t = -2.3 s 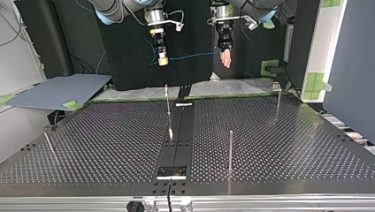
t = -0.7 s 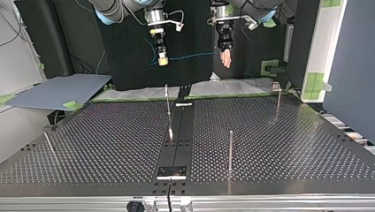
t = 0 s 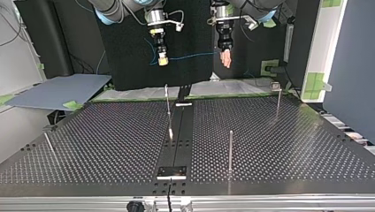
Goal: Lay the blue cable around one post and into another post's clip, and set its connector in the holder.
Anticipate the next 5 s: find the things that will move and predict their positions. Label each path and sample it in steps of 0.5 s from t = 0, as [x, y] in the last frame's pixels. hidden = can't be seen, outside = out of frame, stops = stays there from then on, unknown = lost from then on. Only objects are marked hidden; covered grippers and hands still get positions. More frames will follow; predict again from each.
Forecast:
robot's left gripper: [225, 57] [225, 57] [225, 57] [225, 57] [225, 57] [225, 57] [225, 57] [225, 57] [225, 57] [223, 56] [219, 49]

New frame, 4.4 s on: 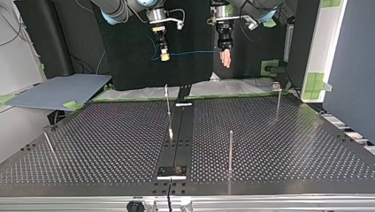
blue cable: [196, 52] [196, 50] [196, 49] [200, 57] [196, 66] [189, 76] [184, 82] [184, 90] [192, 103] [196, 116] [199, 130]
robot's left gripper: [225, 57] [218, 49] [219, 50] [221, 57] [229, 65] [235, 78] [243, 81] [246, 94] [254, 112] [262, 129] [262, 152]
robot's right gripper: [165, 56] [165, 56] [166, 57] [178, 62] [163, 72] [143, 83] [131, 88] [130, 95] [135, 105] [131, 119] [135, 123]

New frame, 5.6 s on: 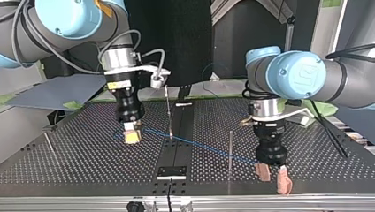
blue cable: [202, 146] [202, 144] [202, 143] [202, 141] [202, 136] [202, 131] [203, 126] [203, 120] [205, 116] [208, 111] [210, 107]
robot's left gripper: [272, 174] [265, 159] [259, 154] [256, 149] [256, 149] [255, 149] [255, 149] [255, 149] [256, 150] [257, 150] [259, 151]
robot's right gripper: [134, 133] [134, 135] [127, 136] [124, 123] [119, 110] [127, 91] [132, 70] [132, 48] [133, 39] [134, 54] [127, 67]

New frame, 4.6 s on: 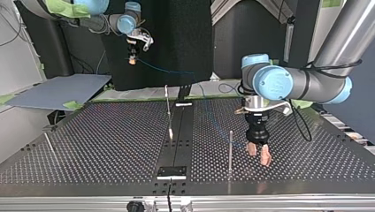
blue cable: [208, 110] [210, 107] [209, 107] [209, 107] [207, 113] [208, 110] [211, 108] [214, 108] stops
robot's right gripper: [134, 59] [125, 68] [121, 64] [126, 62] [128, 57] [133, 51] [132, 59] [130, 68] [124, 80] [119, 77] [113, 86]

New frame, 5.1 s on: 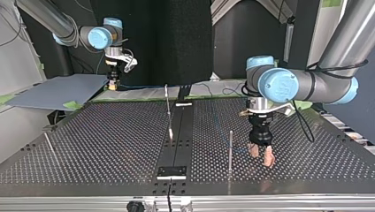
robot's left gripper: [261, 152] [258, 151] [253, 148] [258, 141] [251, 142] [249, 141] [266, 135] [279, 144] [256, 127] [256, 122] [254, 122]
robot's right gripper: [114, 85] [119, 81] [119, 81] stops

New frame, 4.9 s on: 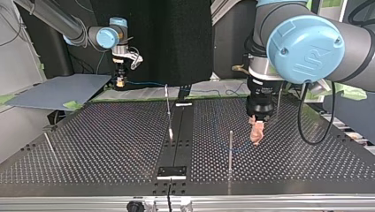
robot's left gripper: [256, 122] [249, 122] [246, 122] [247, 122] [237, 112] [217, 90] [187, 67] [186, 52] [196, 44] stops
robot's right gripper: [122, 82] [122, 82] [122, 82] [122, 82] [122, 82] [123, 81] [123, 81] [123, 82] [124, 82] [124, 77] [127, 71]

